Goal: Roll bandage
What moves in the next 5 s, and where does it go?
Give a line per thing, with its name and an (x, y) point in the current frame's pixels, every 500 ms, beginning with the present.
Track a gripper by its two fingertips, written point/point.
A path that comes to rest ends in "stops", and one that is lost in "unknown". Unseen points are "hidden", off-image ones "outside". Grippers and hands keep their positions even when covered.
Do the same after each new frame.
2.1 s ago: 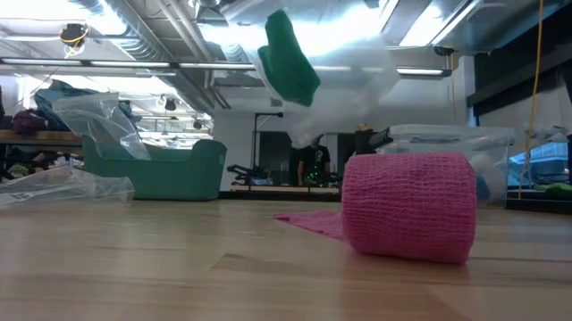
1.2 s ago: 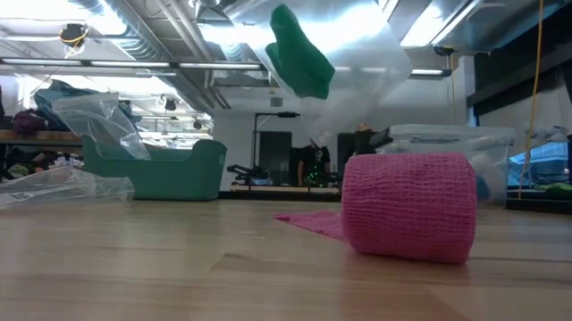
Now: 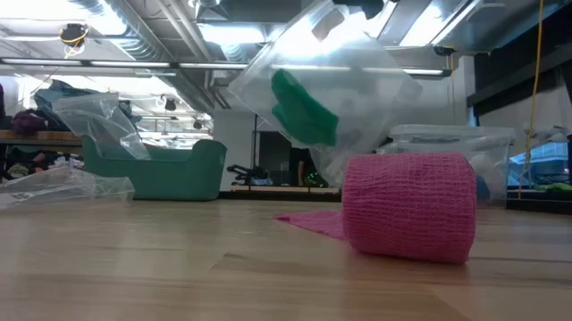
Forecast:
clear plastic bag with green bandage: (326, 91) (324, 90) (327, 93) (324, 103) (316, 110) (319, 101) (336, 89) (345, 80) (342, 81) (339, 85) (335, 85)
robot's left gripper: outside (321, 2)/outside (323, 2)/outside (320, 7)/(320, 7) (294, 39)/(295, 38) (315, 11)/(315, 10) (317, 8)/(317, 7) outside outside (316, 8)/(317, 7) (291, 34)/(292, 33)
robot's right gripper: (336, 1)/(336, 1) (331, 3)/(331, 3) (331, 3)/(331, 3) (331, 3)/(331, 3) outside outside outside outside outside stops

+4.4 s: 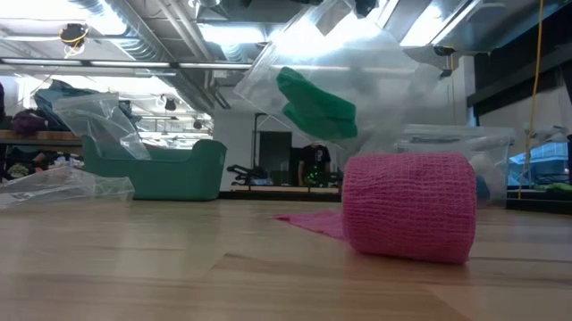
clear plastic bag with green bandage: (340, 85) (336, 85) (331, 85) (329, 84) (331, 83) (331, 78) (328, 66) (310, 63) (229, 50) (171, 76) (151, 124)
robot's left gripper: (319, 2)/(320, 2) (298, 27)/(299, 27) (261, 54)/(262, 54) (234, 67)/(234, 67) (238, 65)/(238, 64) (279, 47)/(291, 31) (298, 44)/(302, 40) (291, 39)/(291, 39) (229, 20)/(229, 20) (166, 55)/(166, 55) (145, 106)/(145, 106)

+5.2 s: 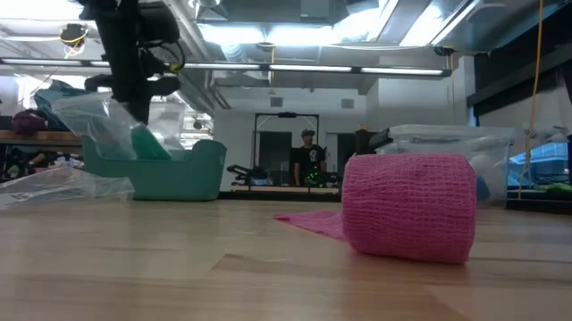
robot's left gripper: (148, 123)/(148, 123) (139, 124)/(144, 125) (146, 105)/(161, 106) (148, 32)/(157, 21) (152, 13)/outside (176, 43)/(165, 21) (177, 73)/(169, 56) (176, 100)/(171, 89) (158, 148)/(155, 137) (158, 146)/(156, 134) (161, 107)/(156, 91)
robot's right gripper: outside outside outside outside (450, 15)/(447, 17) (443, 58)/(440, 60) (443, 89)/(440, 90) (443, 120)/(440, 119) (444, 121)/(441, 120) (444, 118)/(441, 117) (448, 87)/(445, 87)

